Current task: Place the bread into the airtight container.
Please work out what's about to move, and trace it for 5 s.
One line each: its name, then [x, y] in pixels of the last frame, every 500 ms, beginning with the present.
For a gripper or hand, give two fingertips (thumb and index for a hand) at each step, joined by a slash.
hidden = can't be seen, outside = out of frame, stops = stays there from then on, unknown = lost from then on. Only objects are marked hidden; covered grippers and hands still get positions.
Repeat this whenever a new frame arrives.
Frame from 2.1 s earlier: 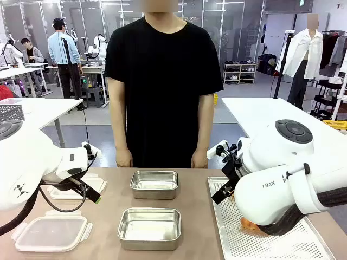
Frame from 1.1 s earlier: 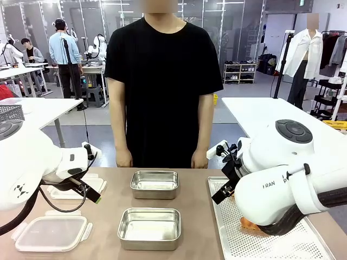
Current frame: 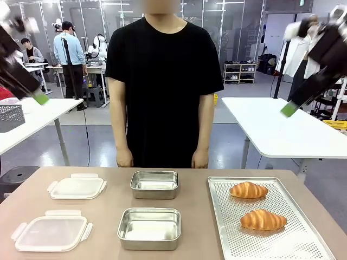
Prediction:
robot's left gripper: [43, 103]/[24, 97] outside outside stops
robot's right gripper: [305, 102]/[286, 112] outside/[344, 61] outside outside outside [299, 132]/[303, 152] [276, 164]/[283, 187] [268, 177]/[274, 199] [267, 175]/[273, 197] [266, 183]/[272, 204] [265, 195]/[271, 216]

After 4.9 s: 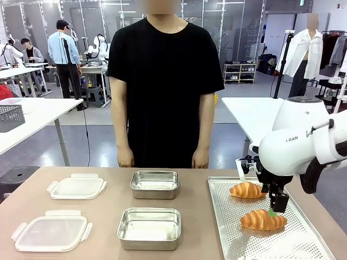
large golden croissant: [263, 220] [263, 220] [263, 220] [263, 220] [263, 219] [261, 209] [227, 204] [190, 208] [161, 213] [150, 217] [151, 219]
robot's right gripper: [265, 193]/[271, 214] [263, 203]/[269, 224] [260, 209]/[267, 230] [260, 215]/[265, 232] [260, 219]/[263, 228] [258, 210]/[261, 219] [223, 205]/[226, 215] [187, 208]/[188, 219] [163, 214]/[163, 224] [151, 219]/[149, 228] [152, 216]/[150, 231]

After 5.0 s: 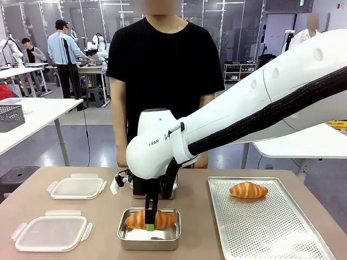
large golden croissant: [151, 219] [151, 230] stops
translucent plastic snap lid: [52, 232] [52, 232] [52, 232] [52, 232] [52, 232] [52, 232] [52, 232] [52, 232] [52, 232] [55, 226] [82, 198]
hand on the left: [132, 166]/[129, 170] [132, 166]/[129, 170] [132, 166]/[129, 170] [132, 166]/[129, 170] [133, 166]/[130, 170] [133, 166]/[130, 170] [137, 164]/[133, 169] [122, 158]/[120, 163] [71, 174]/[69, 181] [24, 215]/[15, 223] [52, 198]/[43, 204]
hand on the right: [192, 167]/[196, 171] [192, 167]/[196, 171] [192, 167]/[196, 171] [192, 167]/[196, 171] [192, 167]/[196, 171] [192, 167]/[196, 171] [196, 166]/[199, 170] [174, 160]/[174, 166] [119, 174]/[119, 187] [83, 217]/[88, 234] [106, 197]/[104, 211]
robot's right gripper: [152, 216]/[150, 231] [153, 211]/[150, 230] [155, 210]/[152, 229] [154, 211]/[151, 230] [154, 211]/[151, 229] [168, 193]/[164, 210] [219, 149]/[213, 161] [269, 129]/[259, 142] [271, 151]/[267, 165] [263, 147]/[260, 158] outside

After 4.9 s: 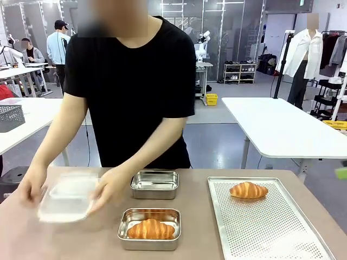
translucent plastic snap lid: [69, 199] [133, 197] [148, 215] [149, 225] stops
hand on the left: [39, 199]/[31, 205] [103, 193]/[94, 199] [119, 209]/[108, 213] [126, 217]/[112, 229] [134, 215]/[117, 241] [143, 213]/[121, 253] [136, 195]/[120, 222] [129, 176]/[120, 191] [123, 161]/[119, 165] [153, 163]/[151, 167] [149, 158]/[146, 161]
hand on the right: [92, 198]/[88, 214] [163, 193]/[168, 200] [179, 211]/[188, 216] [175, 224]/[183, 231] [167, 229]/[171, 240] [159, 233]/[158, 250] [171, 201]/[171, 213] [183, 168]/[185, 176] [194, 143]/[197, 148] [203, 165]/[208, 168] [201, 162]/[202, 166]
robot's right gripper: [335, 161]/[330, 171] outside outside outside outside outside outside outside outside outside outside

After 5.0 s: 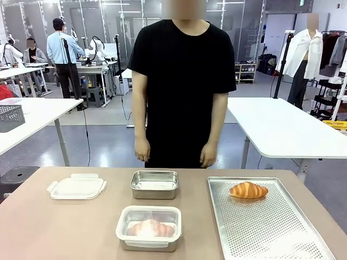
hand on the left: [149, 158]/[146, 161] [144, 159]/[142, 162] [138, 160]/[136, 162] [130, 161]/[127, 164] [132, 160]/[129, 164] [134, 160]/[132, 164] stops
hand on the right: [201, 162]/[202, 166] [200, 162]/[201, 166] [194, 162]/[195, 166] [182, 162]/[183, 167] [184, 162]/[186, 166] [187, 162]/[189, 166] stops
robot's right gripper: outside [308, 142]/[311, 165] [269, 157]/[276, 179] [254, 173]/[261, 192] [252, 172]/[258, 191] [252, 173]/[259, 191] [251, 174]/[257, 192] [248, 174]/[254, 190] [246, 180]/[252, 195] [245, 188]/[250, 199] [246, 189]/[249, 196]

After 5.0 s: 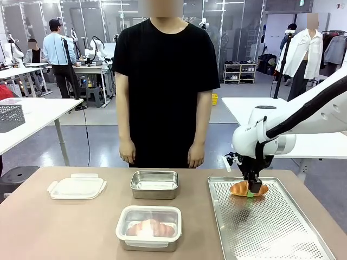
small golden croissant: [249, 189] [249, 176] [230, 167] [192, 165] [166, 169] [158, 173] [155, 176] [156, 181] [158, 185] stops
robot's right gripper: [246, 189]/[249, 196] [247, 177]/[250, 183] [230, 168]/[232, 175] [190, 167]/[191, 173] [167, 172]/[167, 178] [155, 175]/[155, 181] [156, 178]/[156, 184] [157, 174]/[156, 183] stops

